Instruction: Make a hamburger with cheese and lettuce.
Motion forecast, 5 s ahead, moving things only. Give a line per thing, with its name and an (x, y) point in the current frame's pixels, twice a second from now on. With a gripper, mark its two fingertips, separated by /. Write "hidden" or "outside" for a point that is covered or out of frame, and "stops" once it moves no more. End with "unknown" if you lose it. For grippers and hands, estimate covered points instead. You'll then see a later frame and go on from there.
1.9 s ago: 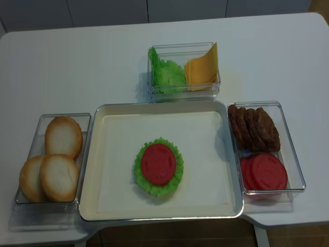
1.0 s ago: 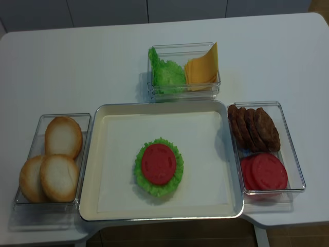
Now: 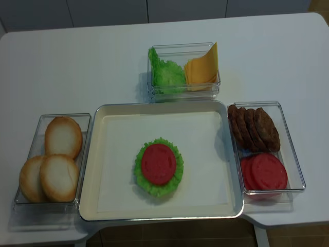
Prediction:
black robot gripper: outside outside outside outside (312, 88)/(318, 87) (283, 102)/(290, 101) (260, 108)/(269, 105) (237, 114)/(249, 110) (224, 125)/(240, 119) (219, 133)/(238, 125) (220, 131)/(239, 124)

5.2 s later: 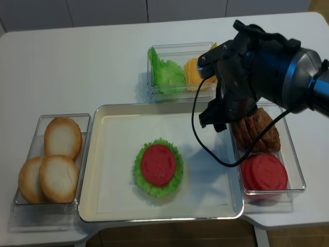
brown meat patty: (238, 127) (238, 126) (238, 126) (239, 125) (239, 124) (237, 121) (226, 122) (191, 133) (172, 138) (172, 145) (169, 147)
black robot gripper: (220, 131)/(240, 123) (225, 127)/(240, 122) (230, 124)/(240, 120) (232, 121)/(240, 118) (233, 116)/(241, 113) (234, 109)/(243, 106) (224, 110)/(233, 108) (186, 126)/(196, 122) (166, 137)/(174, 132) (165, 144)/(172, 138) (162, 146)/(170, 140)

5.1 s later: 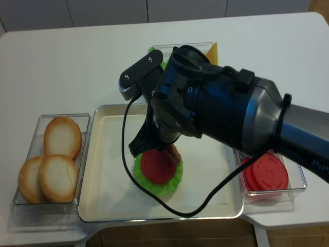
brown meat patty: (169, 148) (167, 153) (162, 157) (158, 161) stops
black robot gripper: (162, 147)/(169, 140) (160, 151)/(168, 145) (163, 150)/(181, 138) (168, 148)/(198, 128) (209, 149)/(237, 128) (271, 150)/(289, 134) (324, 165)/(328, 153) outside outside outside outside

